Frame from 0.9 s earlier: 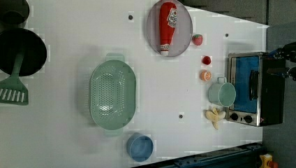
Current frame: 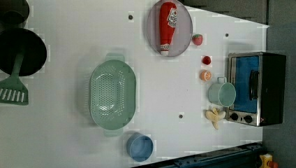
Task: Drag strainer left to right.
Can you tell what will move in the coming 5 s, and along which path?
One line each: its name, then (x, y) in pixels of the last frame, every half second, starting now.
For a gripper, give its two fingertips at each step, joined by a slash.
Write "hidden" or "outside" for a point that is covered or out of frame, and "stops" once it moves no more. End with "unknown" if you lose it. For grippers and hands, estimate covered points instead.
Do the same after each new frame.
green oval strainer: (113, 95) (113, 95) (113, 95) (113, 95) (125, 96) (131, 92) (142, 90) (154, 87) (169, 86) (187, 89) (198, 91)
black robot gripper: outside (165, 97)/(179, 117) (132, 94)/(142, 117) (116, 91)/(122, 114) (124, 84)/(127, 106) (130, 78)/(132, 99) (142, 77)/(143, 97) (154, 76)/(155, 96) (169, 76)/(169, 95) (184, 78)/(185, 97) (196, 81)/(196, 99)

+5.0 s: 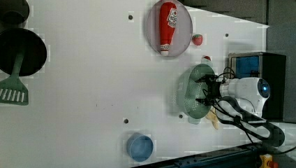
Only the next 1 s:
black robot gripper: (195, 81)/(196, 99) (202, 80)/(203, 98) (223, 80)/(229, 101)

